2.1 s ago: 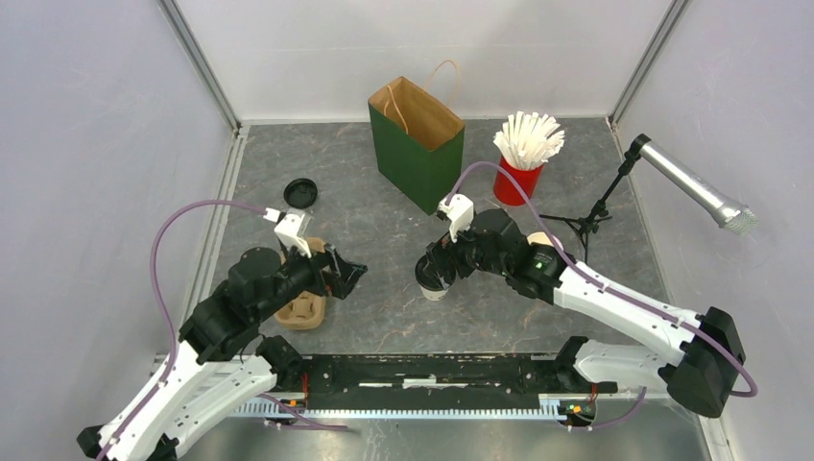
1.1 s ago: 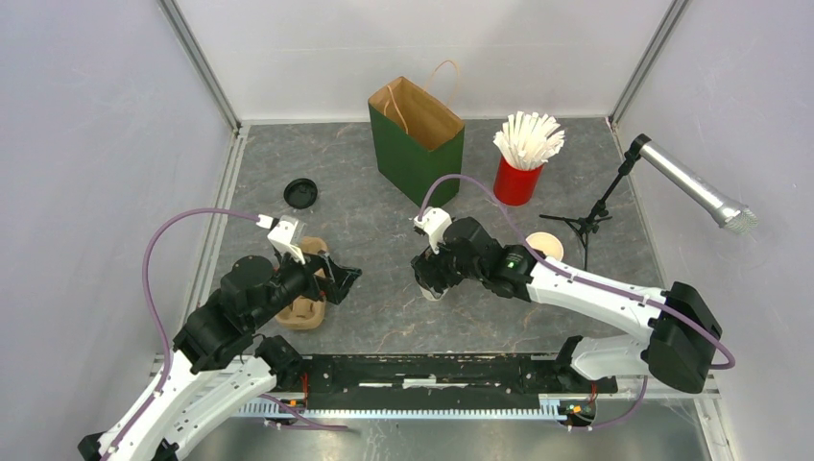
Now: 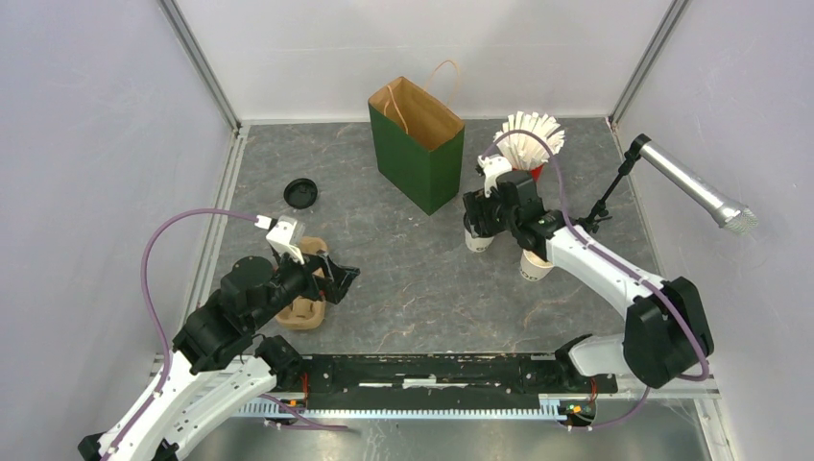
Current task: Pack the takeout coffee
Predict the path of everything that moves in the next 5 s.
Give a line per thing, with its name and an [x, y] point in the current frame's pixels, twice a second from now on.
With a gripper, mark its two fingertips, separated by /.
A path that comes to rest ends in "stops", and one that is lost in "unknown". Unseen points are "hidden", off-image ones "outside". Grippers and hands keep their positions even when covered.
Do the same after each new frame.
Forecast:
white paper cup: [538, 260] [538, 260] [538, 260] [533, 260] [528, 261] [485, 280] [444, 292] hidden [420, 290] stops
robot's left gripper: [325, 258]/[357, 267] [325, 259]/[356, 268] [318, 259]/[351, 266] [317, 259]/[350, 266] [318, 259]/[351, 266] [310, 255]/[346, 257] [274, 219]/[305, 204] [283, 199]/[300, 188] [302, 185]/[315, 180] [307, 187]/[316, 184] [311, 189]/[316, 187]
robot's right gripper: [470, 221]/[498, 210] [471, 213]/[504, 201] [482, 218]/[510, 208] [517, 239]/[537, 235] [522, 255]/[523, 254] [476, 280]/[477, 280] [426, 294]/[427, 291] [400, 307]/[404, 285] [413, 292]/[431, 249] stops

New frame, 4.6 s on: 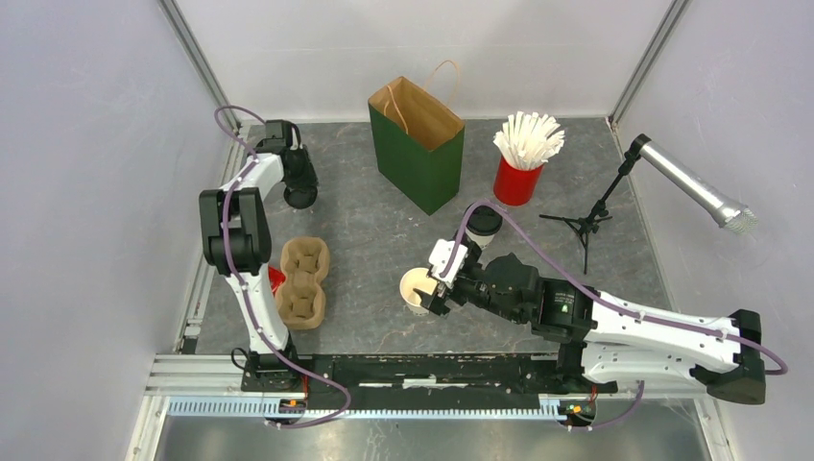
black plastic lid: [300, 194] [300, 194] [301, 188] [302, 183] [304, 175] [348, 212] [391, 251] [394, 265] [393, 270] [398, 268] [402, 265]
robot's left gripper: [308, 187]/[316, 184] [314, 188]/[314, 188] [313, 185]/[313, 185] [313, 187]/[313, 187] [314, 163]/[314, 163] [353, 196]/[353, 196] [387, 244]/[387, 244] [389, 260]/[389, 260] stops
robot's right gripper: [414, 287]/[434, 247] [415, 286]/[436, 245] [414, 286]/[435, 246] [413, 288]/[433, 248] [415, 282]/[439, 245] [414, 304]/[430, 262] [405, 293]/[423, 252] [396, 291]/[411, 252] [391, 295]/[402, 257] stops

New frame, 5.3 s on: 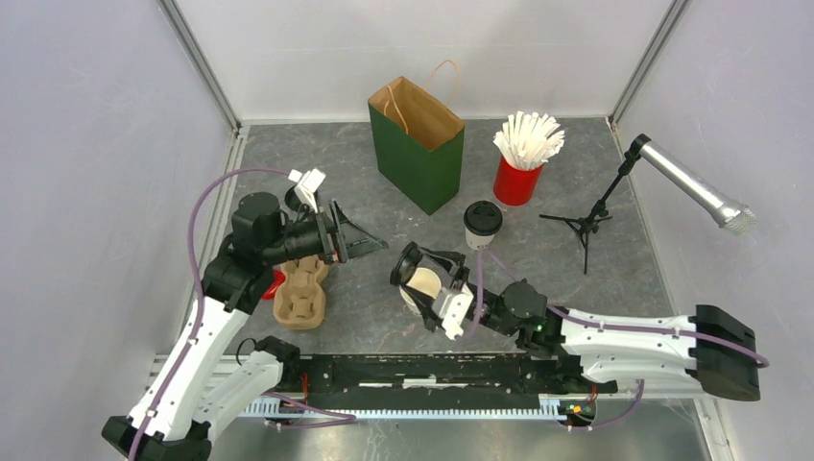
black plastic lid: [406, 264] hidden hidden hidden hidden [423, 285] stops
robot's left gripper: [371, 245]/[386, 244] [328, 258]/[357, 258] [309, 253]/[340, 255] [307, 254]/[338, 256] [284, 253]/[316, 253] [282, 253]/[315, 252] [282, 253]/[315, 252] [282, 253]/[314, 252] [280, 253]/[312, 251] [332, 255]/[358, 257] [374, 269]/[395, 269]
robot's right gripper: [402, 283]/[415, 250] [410, 284]/[423, 248] [426, 303]/[434, 269] [418, 298]/[426, 264] [419, 298]/[427, 265] [419, 298]/[427, 265] [417, 297]/[425, 264] [415, 301]/[424, 266] [414, 298]/[424, 261] [433, 278]/[455, 247] [425, 269]/[449, 246]

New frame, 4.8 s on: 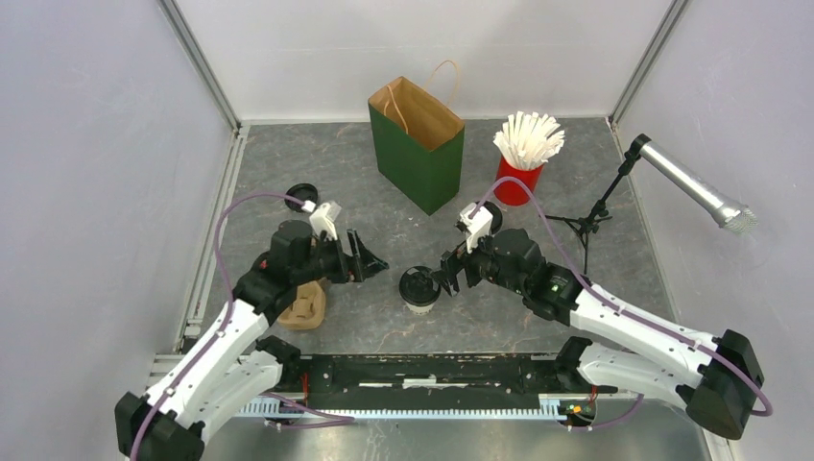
robot's left gripper: [364, 265]/[386, 265] [384, 275]/[402, 274] [391, 281]/[403, 279] [393, 285]/[408, 282] [399, 286]/[411, 283] [398, 285]/[411, 283] [399, 285]/[412, 284] [403, 280]/[414, 279] stops
robot's right gripper: [430, 273]/[456, 249] [417, 274]/[438, 251] [419, 285]/[435, 267] [419, 285]/[435, 267] [420, 286]/[436, 268] [429, 283]/[446, 268] [435, 288]/[447, 277] [434, 288]/[445, 278] [432, 287]/[443, 278] [439, 277]/[456, 265] [439, 276]/[449, 268]

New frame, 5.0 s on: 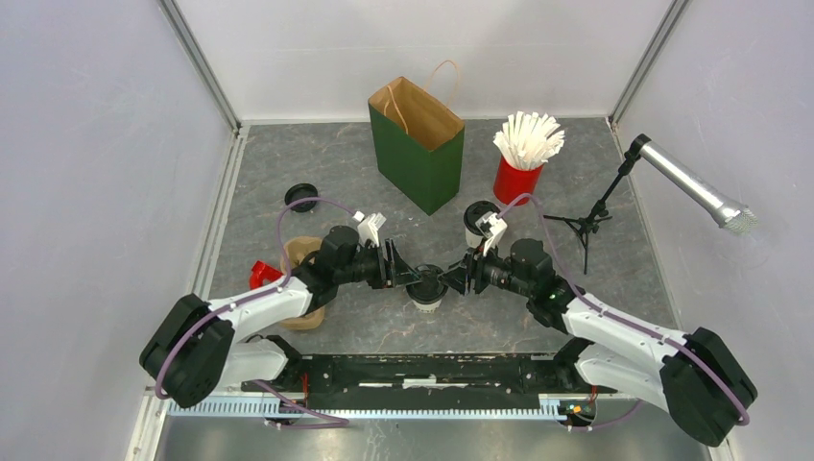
white paper cup: [427, 289] [428, 288] [429, 288] [428, 288] [428, 289] [430, 288] [455, 281] [481, 273] [519, 255] [533, 249] [535, 245]
black plastic lid: [427, 283] [428, 282] [429, 281] [428, 282] [428, 282] [430, 282] [454, 274] [479, 265] [517, 245] [531, 239] [534, 236]
robot's left gripper: [408, 278]/[420, 278] [410, 277]/[422, 276] [412, 275]/[423, 275] [412, 269]/[429, 266] [357, 220]/[387, 223] [322, 247]/[355, 252] stops
robot's right gripper: [439, 276]/[449, 268] [443, 279]/[450, 273] [440, 276]/[450, 268] [439, 264]/[460, 241] [420, 282]/[440, 252] [416, 293]/[436, 261] [417, 292]/[436, 263] [452, 278]/[477, 255] [507, 247]/[539, 236] [520, 243]/[557, 233] [522, 238]/[559, 227]

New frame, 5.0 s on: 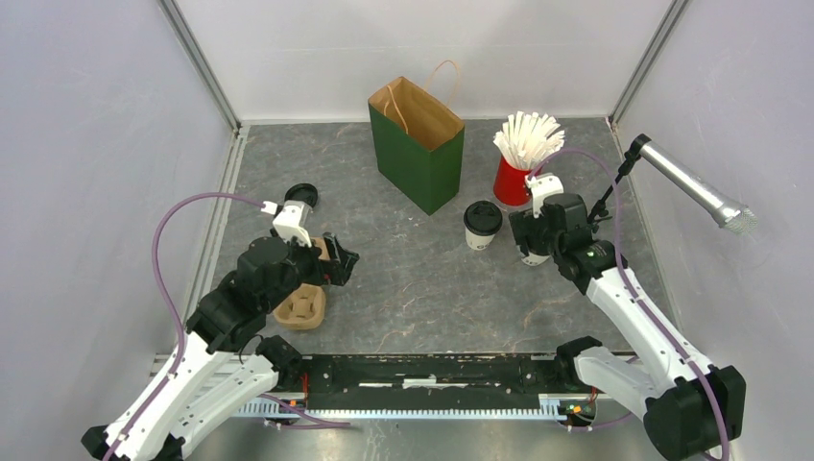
white paper cup: [535, 245] [530, 256] [515, 263] [509, 268] stops
black plastic lid: [534, 236] [532, 246] [522, 253] [516, 258] [510, 263] stops
robot's left gripper: [322, 249]/[355, 253] [408, 257]/[430, 260] [473, 263]/[490, 257] [479, 258]/[494, 248] [484, 269]/[499, 260] [488, 268]/[501, 260] [485, 269]/[498, 262] [486, 262]/[502, 257] [450, 216]/[463, 212] [460, 231]/[466, 229] [453, 239]/[460, 237]
robot's right gripper: [522, 238]/[560, 227] [518, 248]/[554, 235] [506, 257]/[539, 240] [497, 264]/[528, 246] [493, 269]/[523, 250] [493, 268]/[522, 249] [494, 268]/[524, 249] [498, 234]/[529, 217] [489, 210]/[498, 207] [485, 219]/[493, 216] [485, 215]/[492, 212]

